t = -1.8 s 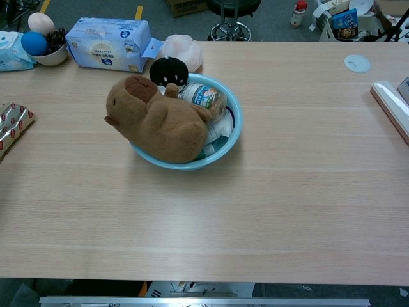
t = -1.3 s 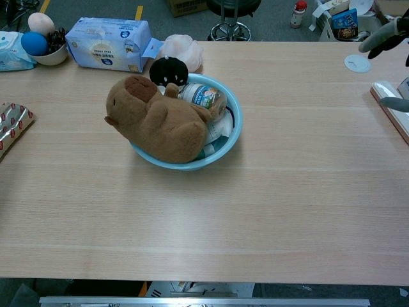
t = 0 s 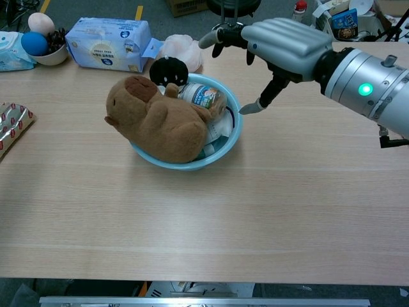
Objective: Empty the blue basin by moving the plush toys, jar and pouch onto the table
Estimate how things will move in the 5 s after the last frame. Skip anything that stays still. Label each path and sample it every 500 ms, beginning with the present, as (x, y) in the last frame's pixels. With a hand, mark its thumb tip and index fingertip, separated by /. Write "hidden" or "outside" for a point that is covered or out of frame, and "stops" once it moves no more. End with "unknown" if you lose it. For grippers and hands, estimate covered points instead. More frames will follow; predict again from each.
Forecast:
brown capybara plush: (158, 120) (158, 120) (158, 120) (158, 120) (160, 121) (163, 122) (141, 108) (74, 74) (28, 85) (33, 103) (42, 108)
left robot hand: outside (9, 107)/(33, 66) (70, 110)/(99, 63) (106, 115)/(140, 70) (125, 124)/(158, 81) (138, 125)/(163, 96) (121, 107)/(137, 78) (52, 75)/(61, 41) (15, 88)/(26, 60) (19, 101)/(31, 65) (30, 103)/(46, 62)
right robot hand: (240, 112)/(200, 46) (268, 96)/(230, 20) (315, 82)/(281, 0) (340, 82)/(309, 0) (350, 84)/(322, 0) (356, 83)/(330, 1) (355, 82)/(330, 1) (351, 85)/(327, 2) (347, 91)/(324, 9) (348, 94)/(325, 13) (349, 96)/(326, 16)

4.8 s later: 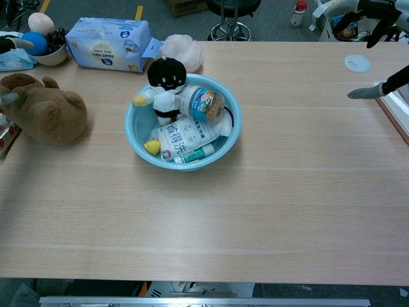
black and white plush doll: (166, 91) (166, 91) (166, 91) (166, 91) (166, 91) (166, 91) (174, 95) (183, 101) (186, 104) stops
jar with blue label: (201, 104) (201, 104) (201, 104) (201, 104) (201, 104) (201, 104) (211, 106) (220, 106) (224, 107) stops
white pouch with blue lettering: (193, 133) (193, 133) (193, 133) (193, 133) (193, 133) (193, 133) (204, 135) (215, 136) (220, 137) stops
blue basin: (183, 122) (183, 122) (183, 122) (183, 122) (183, 122) (183, 122) (196, 125) (208, 127) (213, 129) stops
small yellow toy: (152, 147) (152, 147) (152, 147) (152, 147) (152, 147) (152, 147) (166, 152) (182, 158) (188, 161) stops
green and white glue stick: (194, 155) (194, 155) (194, 155) (194, 155) (194, 155) (194, 155) (208, 156) (224, 157) (231, 158) stops
left robot hand: (18, 96)/(33, 46) (47, 114)/(66, 86) (87, 120)/(100, 102) (107, 123)/(118, 106) (109, 120)/(118, 104) (117, 125)/(125, 110) (129, 129)/(137, 117) (131, 130)/(142, 115) (98, 116)/(112, 94) (55, 120)/(70, 91) (46, 130)/(63, 100)
right robot hand: (348, 95)/(326, 15) (350, 97)/(327, 18) (355, 96)/(333, 14) (359, 95)/(338, 13) (363, 95)/(343, 14) (365, 95)/(346, 14) (364, 97)/(344, 18) (353, 98)/(329, 25) (317, 103)/(287, 40) (269, 116)/(239, 64) (244, 123)/(220, 77)

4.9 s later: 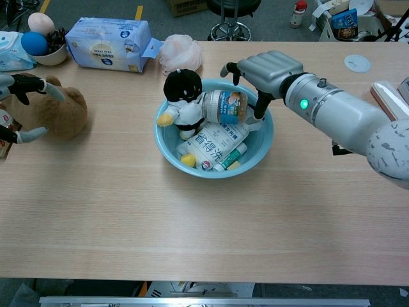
jar with blue label: (224, 107) (225, 107) (229, 110) (230, 97) (289, 81) (297, 95) (286, 108) (282, 115) stops
left robot hand: (47, 130)/(63, 100) (44, 133)/(62, 103) (42, 136)/(61, 107) (40, 135)/(60, 106) (37, 135)/(59, 104) (36, 136)/(58, 104) (36, 137)/(58, 105) (28, 131)/(52, 96) (19, 121)/(44, 82) (8, 108)/(27, 65) (0, 109)/(8, 64)
right robot hand: (247, 122)/(222, 75) (236, 126)/(215, 84) (233, 123)/(216, 93) (236, 112)/(218, 79) (292, 95)/(275, 62) (301, 108)/(285, 78) (294, 120)/(272, 87) (263, 107)/(235, 62) (225, 99)/(190, 49) (201, 106)/(167, 63) (194, 108)/(168, 72)

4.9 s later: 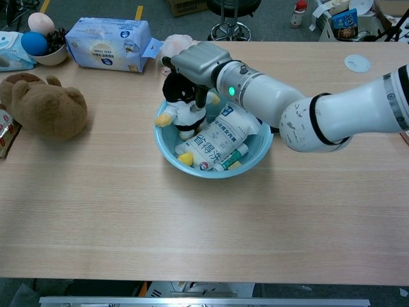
black and white plush doll: (185, 104) (192, 107) (221, 82) (284, 58) (320, 65) (305, 77) (294, 77) stops
left robot hand: (0, 109)/(8, 64) outside outside (0, 115)/(12, 74) (0, 116)/(13, 75) (0, 117)/(15, 75) outside outside outside outside outside
right robot hand: (194, 109)/(166, 70) (198, 106)/(176, 76) (229, 78)/(210, 47) (294, 52)/(280, 17) (330, 59)/(316, 27) (328, 70)/(308, 30) (276, 97)/(238, 50) (245, 134)/(198, 94) (241, 154)/(194, 123) (241, 158)/(196, 132) (240, 158)/(200, 137)

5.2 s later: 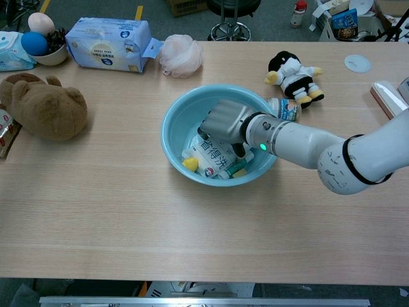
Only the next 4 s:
jar with blue label: (282, 113) (282, 117) (282, 113) (282, 116) (282, 115) (281, 114) (282, 115) (281, 120) (281, 130)
white pouch with blue lettering: (226, 143) (224, 141) (220, 138) (225, 111) (279, 80) (309, 68) (296, 73) (285, 91) (285, 106)
small yellow toy: (190, 164) (187, 162) (180, 155) (209, 152) (220, 145) (211, 148) stops
right robot hand: (240, 157)/(202, 139) (234, 155)/(199, 137) (228, 150)/(196, 129) (238, 121)/(204, 96) (288, 91)/(260, 61) (315, 79)/(292, 49) (308, 72)/(286, 31) (307, 63)/(284, 5) outside

